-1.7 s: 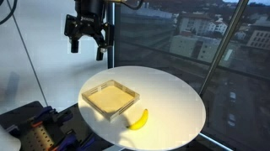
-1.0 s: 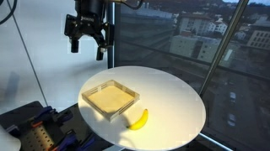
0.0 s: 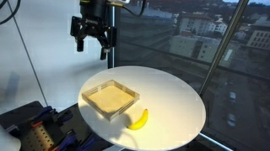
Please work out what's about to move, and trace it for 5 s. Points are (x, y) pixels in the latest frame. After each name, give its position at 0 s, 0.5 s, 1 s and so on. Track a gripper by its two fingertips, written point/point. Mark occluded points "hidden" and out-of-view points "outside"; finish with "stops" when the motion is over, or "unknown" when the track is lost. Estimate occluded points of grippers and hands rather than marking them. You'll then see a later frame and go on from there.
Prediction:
gripper: (101, 60)/(80, 53) (112, 60)/(92, 53) (118, 60)/(100, 54) (121, 61)/(105, 55) (127, 62)/(112, 56) (131, 64)/(117, 57) (132, 66)/(119, 60) (133, 68)/(120, 61) (137, 72)/(125, 65) (142, 77)/(130, 69) (145, 80)/(133, 73)

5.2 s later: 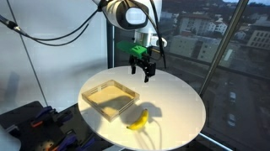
gripper: (145, 82)/(134, 74) (146, 87)/(134, 79) (147, 92)/(135, 83) (148, 92)/(136, 83) (148, 92)/(136, 84) (147, 92)/(136, 84) (147, 92)/(135, 84) (148, 95)/(136, 87) (150, 98)/(138, 90) (151, 102)/(140, 94) (151, 105)/(140, 97)

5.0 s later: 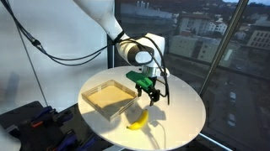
gripper: (151, 105)/(140, 97) (150, 108)/(139, 100) (150, 112)/(139, 103) (149, 115)/(139, 106) (149, 116)/(138, 107) (152, 115)/(140, 107) (152, 116)/(140, 108) (152, 118)/(139, 111) (151, 121)/(138, 113) (151, 122)/(138, 115) (150, 123)/(138, 116)

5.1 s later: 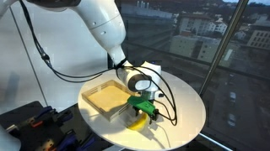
yellow banana: (140, 122) (140, 122) (140, 122) (141, 122) (143, 122) (144, 119) (145, 117) (145, 113) (146, 111) (145, 110) (143, 106)
gripper: (150, 123)/(137, 116) (149, 125)/(137, 117) (146, 125)/(139, 120) (146, 124)/(140, 121) (148, 123)/(142, 120) (149, 121)/(143, 118) (150, 118)/(144, 114) (151, 114)/(145, 111) (152, 112)/(146, 109) (151, 111)/(146, 108) (149, 108)/(144, 104)

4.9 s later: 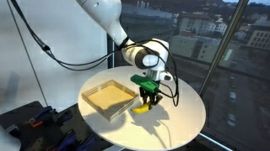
yellow banana: (143, 107) (143, 103) (140, 99) (137, 96) (135, 92) (134, 91) (134, 91) (134, 91) (132, 90) (129, 87) (126, 85)
gripper: (150, 109)/(145, 105) (149, 105)/(144, 101) (146, 100)/(141, 97) (143, 96)/(138, 94) (140, 93)/(135, 91) (140, 91)/(135, 89) (139, 92)/(134, 89) (139, 92)/(134, 89) (138, 91)/(133, 88) (137, 88)/(132, 85) (132, 85)/(127, 82)

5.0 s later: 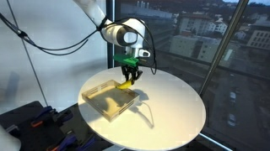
yellow banana: (126, 85) (121, 83) (117, 83) (114, 83) (112, 83) (109, 84) (109, 86) (109, 89) (109, 91) (110, 93) (111, 94)
gripper: (132, 85)/(127, 82) (127, 83)/(122, 81) (123, 83)/(118, 81) (119, 82)/(114, 80) (116, 82)/(111, 81) (115, 83)/(109, 82) (113, 86)/(108, 84) (114, 90)/(109, 87) (115, 91)/(111, 89) (115, 93)/(111, 91) (116, 94)/(112, 92)

